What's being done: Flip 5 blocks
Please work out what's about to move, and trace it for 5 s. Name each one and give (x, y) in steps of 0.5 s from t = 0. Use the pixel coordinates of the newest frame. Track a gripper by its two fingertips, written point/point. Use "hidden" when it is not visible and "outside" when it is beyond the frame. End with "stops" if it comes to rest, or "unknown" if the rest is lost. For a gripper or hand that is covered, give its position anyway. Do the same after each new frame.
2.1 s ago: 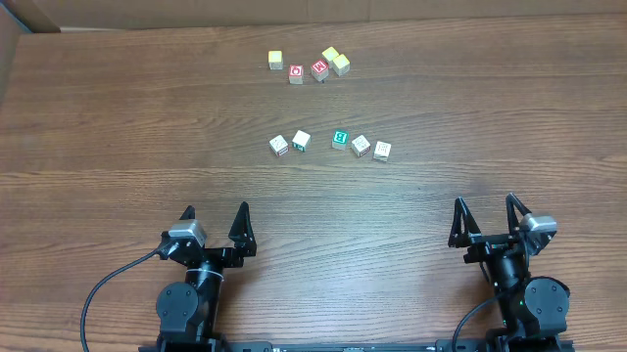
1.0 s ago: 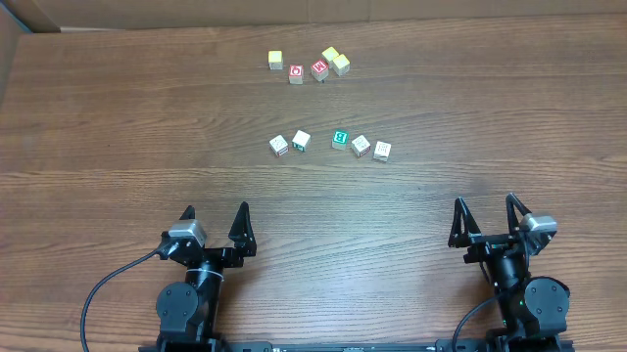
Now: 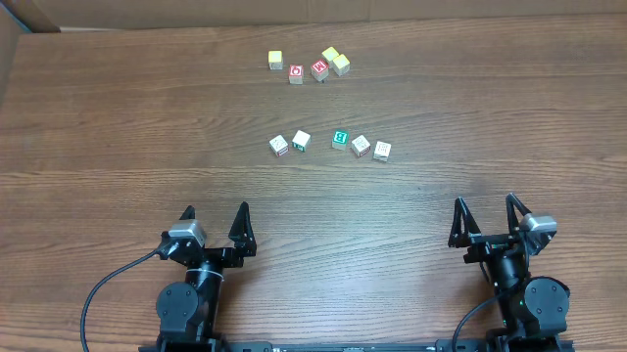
robot's left gripper: (191, 209)/(238, 206) (191, 209)/(238, 206) (191, 209)/(238, 206) (191, 209)/(238, 206) (199, 203)/(246, 207) (153, 208)/(218, 225) (132, 111)/(210, 120) (227, 101)/(242, 100) (230, 133)/(274, 124) (181, 134)/(226, 115) (156, 140)/(200, 116)
robot's right gripper: (460, 199)/(507, 195) (460, 199)/(507, 195) (460, 199)/(507, 195) (460, 199)/(507, 195) (457, 200)/(503, 195) (511, 195)/(574, 184) (499, 89)/(564, 96) (432, 79)/(459, 88) (375, 121)/(409, 130) (363, 152)/(387, 158) (365, 145)/(388, 151)

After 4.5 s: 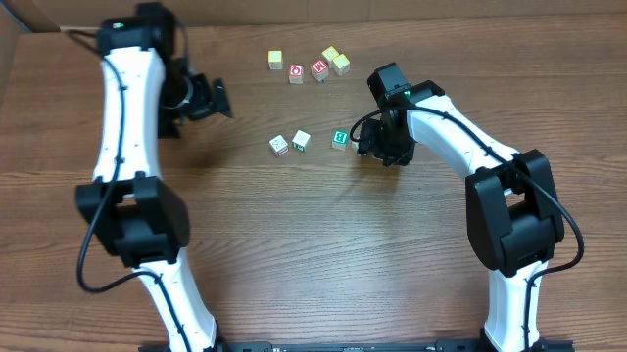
white block with yellow face: hidden hidden (379, 153) (389, 167) (359, 191) (331, 206) (323, 207) (322, 204) hidden hidden hidden
robot's left gripper: (181, 134)/(226, 115) (156, 140)/(200, 116) stops
robot's right gripper: (363, 152)/(387, 158) (365, 145)/(388, 151) (377, 139)/(388, 143) (388, 158)/(396, 161) (353, 186)/(362, 187) (329, 194)/(339, 194) (313, 198)/(352, 199) (309, 203)/(335, 203) (315, 200)/(337, 201) (324, 205)/(337, 206) (330, 214)/(343, 215)

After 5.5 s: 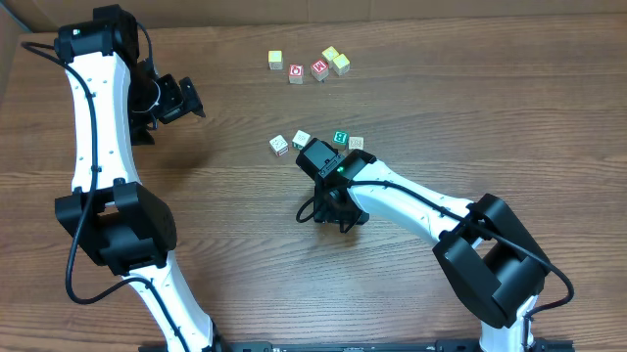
white block with blue face: (356, 146) hidden (356, 146) hidden hidden hidden (370, 152) (373, 155) (376, 158) (372, 163) (359, 171)
robot's right gripper: (324, 214)/(347, 215) (322, 187)/(350, 188) (332, 134)/(366, 138) (346, 132)/(375, 136) (354, 145)/(372, 147) (367, 152)/(382, 153) (353, 129)/(390, 135) (356, 141)/(385, 141) (370, 153)/(386, 151) (357, 160)/(373, 158) (342, 164)/(373, 165)

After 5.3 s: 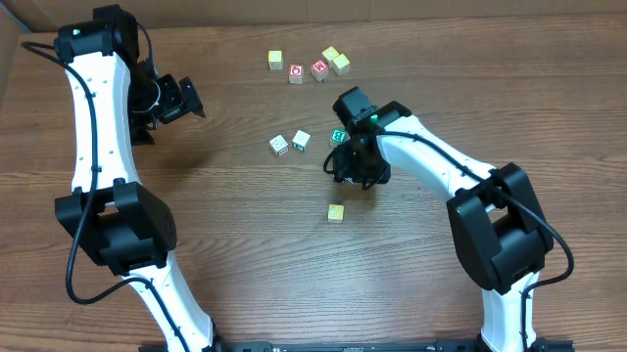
white block with blue face: (351, 176) (353, 175) (353, 175) (353, 175) (364, 186) (363, 206) (353, 231) (349, 242) (349, 243) hidden hidden
robot's right gripper: (338, 177)/(365, 178) (345, 169)/(365, 172) (348, 168)/(363, 171) (348, 170)/(367, 173) (360, 182)/(370, 184) (366, 188)/(377, 190) (341, 206)/(377, 212) (369, 222)/(369, 222) (344, 262)/(344, 262) (346, 258)/(348, 258) (353, 238)/(356, 239)

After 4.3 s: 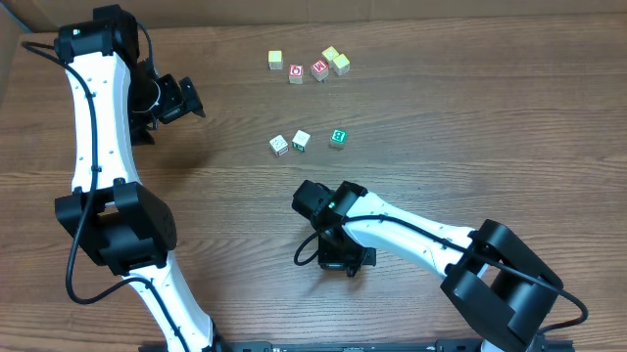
white block with blue face: hidden hidden hidden hidden (360, 216) (352, 215) (349, 213) stops
robot's right gripper: (346, 266)/(346, 266) (348, 249)/(353, 249) (357, 230)/(357, 230) (378, 204)/(378, 204) (376, 217)/(376, 217) (363, 214)/(363, 214) (359, 209)/(359, 209) (340, 146)/(363, 149) (331, 126)/(359, 131) (335, 136)/(344, 138) (365, 140)/(376, 142)

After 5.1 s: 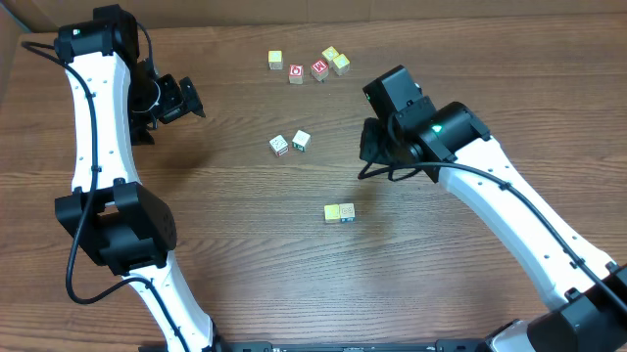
robot's right gripper: (372, 147)/(384, 148) (370, 189)/(381, 190) (369, 200)/(379, 202) (357, 203)/(370, 204) (355, 202)/(375, 204) (383, 197)/(383, 197) (381, 202)/(381, 202) (378, 207)/(378, 207) (378, 206)/(378, 206) (379, 209)/(379, 209) (373, 213)/(373, 213)

